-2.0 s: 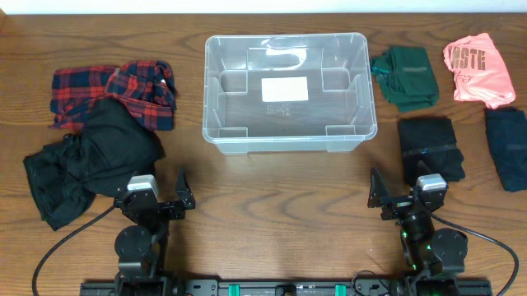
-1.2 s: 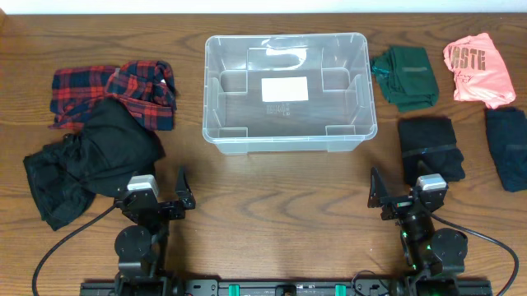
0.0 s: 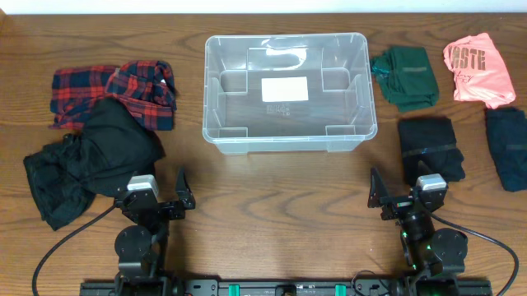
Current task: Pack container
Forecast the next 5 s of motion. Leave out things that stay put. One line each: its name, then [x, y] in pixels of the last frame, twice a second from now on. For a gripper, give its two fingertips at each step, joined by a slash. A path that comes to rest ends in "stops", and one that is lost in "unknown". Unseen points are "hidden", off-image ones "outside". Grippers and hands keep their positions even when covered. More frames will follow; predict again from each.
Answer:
folded green garment: [407, 77] [407, 77] [407, 77] [407, 77] [407, 77] [407, 77] [407, 77] [407, 77] [405, 77] [397, 75] [396, 68]
robot's right gripper: [374, 169]/[417, 163] [374, 169]/[417, 163] [374, 169]/[417, 163] [381, 165]/[425, 162] [397, 146]/[448, 144] [386, 38]/[437, 33] [419, 36]/[460, 39] [435, 70]/[462, 78] [423, 81]/[444, 90] [402, 77]/[413, 83] [406, 78]/[407, 79]

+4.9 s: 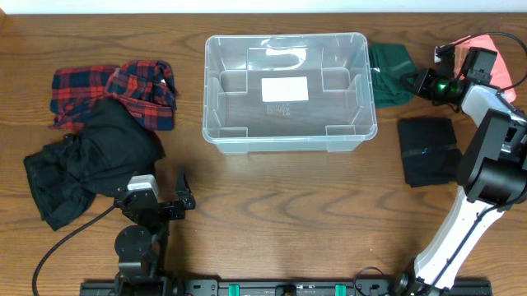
folded green garment: [390, 75] [421, 41] [358, 30] [278, 52] [251, 74] [247, 82] [249, 86] [254, 89] [261, 90] stops
robot's right gripper: [405, 79]/[406, 80] [440, 33]/[442, 34] [385, 14]/[387, 14] [284, 40]/[286, 41] [257, 59]/[259, 60] [241, 66]/[260, 78] [239, 82]/[272, 87] [289, 100]/[324, 91] [330, 91]/[368, 84] [337, 72]/[375, 63] [439, 36]/[481, 43]

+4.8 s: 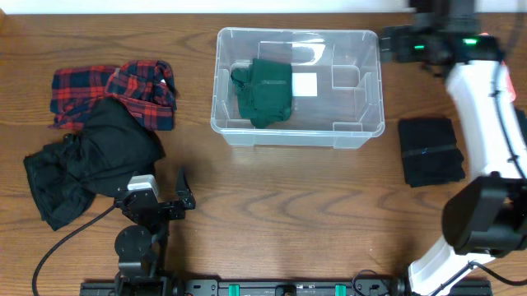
pink printed shirt: [479, 70] [479, 70] [479, 70] [479, 70] [476, 69] [465, 64] [447, 34] [381, 31] [328, 61] [311, 72] [318, 79]
robot's right gripper: [387, 39]/[428, 38] [503, 66]/outside [506, 93]/outside [493, 84]/[520, 97] [489, 84]/[498, 89] [480, 78]/[481, 78] [481, 15]/[481, 15] [398, 16]/[399, 16] [340, 60]/[341, 59] [324, 68]/[324, 67] [339, 68]/[346, 58]

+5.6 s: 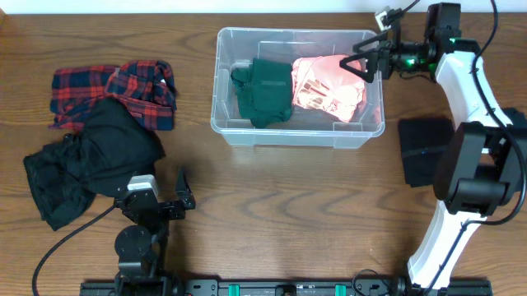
robot's right gripper: [341, 62]/[353, 49] [304, 78]/[335, 54] [325, 93]/[349, 80] [340, 92]/[340, 92] [343, 73]/[343, 73] [343, 82]/[343, 82] [346, 76]/[355, 72] [396, 59]/[445, 62] [462, 94]/[498, 127] [430, 139]/[457, 172] [427, 159]/[451, 193]

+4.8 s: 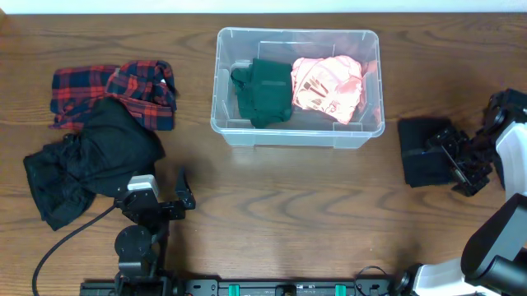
folded black garment: [431, 151] [431, 148] [431, 141] [430, 131] [425, 107] [406, 62] [312, 54] [285, 79] [269, 98] [269, 105] [269, 109]
robot's right gripper: [428, 152]/[452, 186] [421, 170]/[443, 203] [424, 159]/[440, 179] [432, 153]/[432, 153] [445, 113]/[445, 113] [405, 87]/[406, 87] [324, 81]/[324, 80] [295, 99]/[295, 98] [286, 117]/[286, 117] [275, 130]/[288, 108] [277, 123]/[289, 106]

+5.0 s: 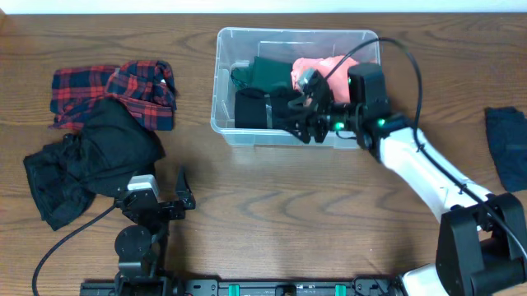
folded navy garment: [510, 148] [510, 148] [510, 148] [510, 148] [510, 148] [510, 148] [509, 147] [504, 136] [485, 97] [434, 46] [361, 73]
robot's right gripper: [277, 123]/[289, 106] [385, 60]/[421, 61] [505, 107]/outside outside outside outside outside outside [525, 87]/[525, 88] [488, 30]/[488, 30] [385, 67]/[385, 67]

